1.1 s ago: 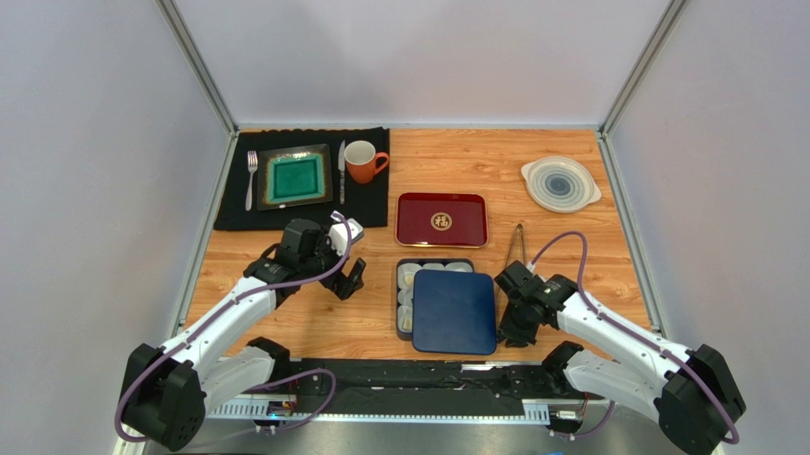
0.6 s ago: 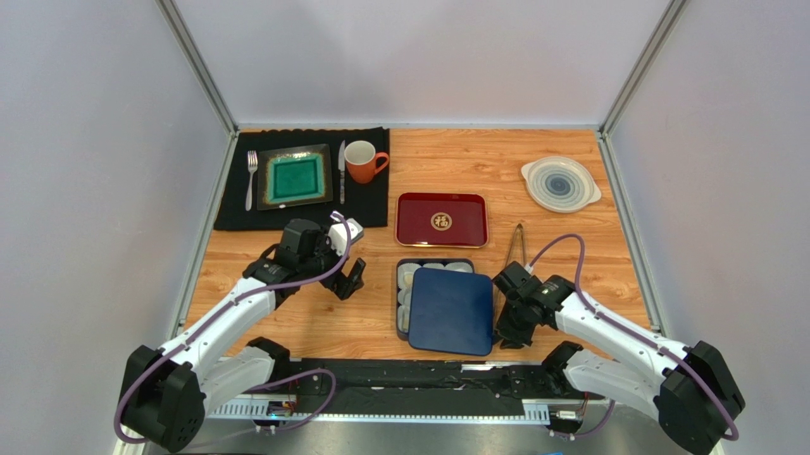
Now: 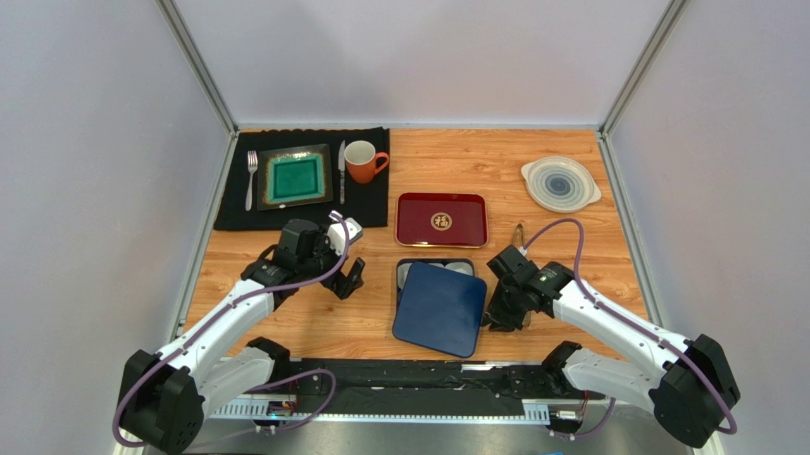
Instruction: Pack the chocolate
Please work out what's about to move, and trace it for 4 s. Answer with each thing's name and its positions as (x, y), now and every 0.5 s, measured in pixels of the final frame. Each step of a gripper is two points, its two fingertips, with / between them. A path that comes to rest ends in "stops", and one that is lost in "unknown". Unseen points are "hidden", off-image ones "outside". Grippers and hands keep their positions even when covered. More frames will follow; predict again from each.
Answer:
robot's right gripper: (483, 325)/(489, 328) (480, 317)/(505, 326) (460, 353)/(487, 341) (462, 367)/(493, 347) (456, 359)/(488, 343) (456, 345)/(488, 331) (455, 331)/(488, 319) (459, 279)/(490, 277) (484, 276)/(487, 277)

